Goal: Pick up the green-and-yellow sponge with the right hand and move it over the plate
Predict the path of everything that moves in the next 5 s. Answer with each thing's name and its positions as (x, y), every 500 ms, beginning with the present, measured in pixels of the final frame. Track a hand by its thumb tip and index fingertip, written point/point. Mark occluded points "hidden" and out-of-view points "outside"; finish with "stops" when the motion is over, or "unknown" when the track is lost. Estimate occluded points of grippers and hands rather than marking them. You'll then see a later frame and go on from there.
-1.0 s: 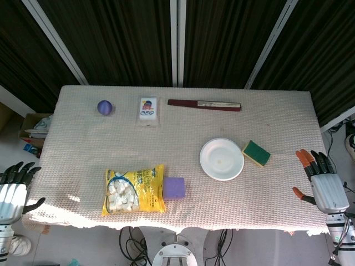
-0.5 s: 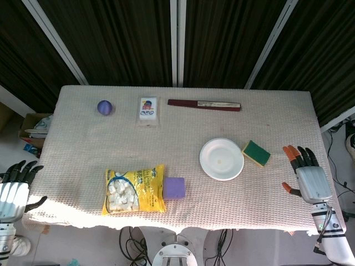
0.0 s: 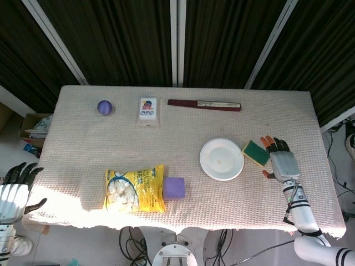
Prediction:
green-and-yellow sponge: (256, 154) (256, 154) (257, 150) (257, 149) (257, 149) (257, 147) (256, 147) (252, 144) (243, 152) (234, 162) (225, 161)
right robot hand: (263, 171)/(261, 138) (259, 165)/(257, 134) (262, 164)/(259, 132) (260, 161)/(256, 131) (263, 160)/(260, 136) (262, 157)/(259, 137) (262, 155)/(259, 138) (261, 152)/(255, 136) (252, 156)/(245, 143) (241, 166)/(233, 155) (232, 165)/(223, 155)

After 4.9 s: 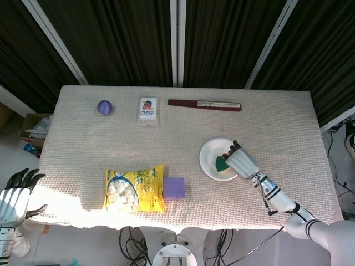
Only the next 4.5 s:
green-and-yellow sponge: (226, 162) (221, 159) (222, 161) (220, 159) (225, 158) (221, 161) (227, 158) (240, 139) (238, 134) (238, 130)
white round plate: (221, 159) (215, 160) (214, 160) (214, 160) (215, 160) (214, 160) (217, 159) stops
right robot hand: (232, 166)/(224, 155) (229, 163)/(220, 152) (229, 164)/(221, 154) (228, 162)/(220, 151) (233, 161)/(226, 150) (229, 165)/(221, 154) (235, 161)/(228, 150) (248, 144)/(243, 132) (245, 141)/(239, 124) (245, 143)/(241, 113)

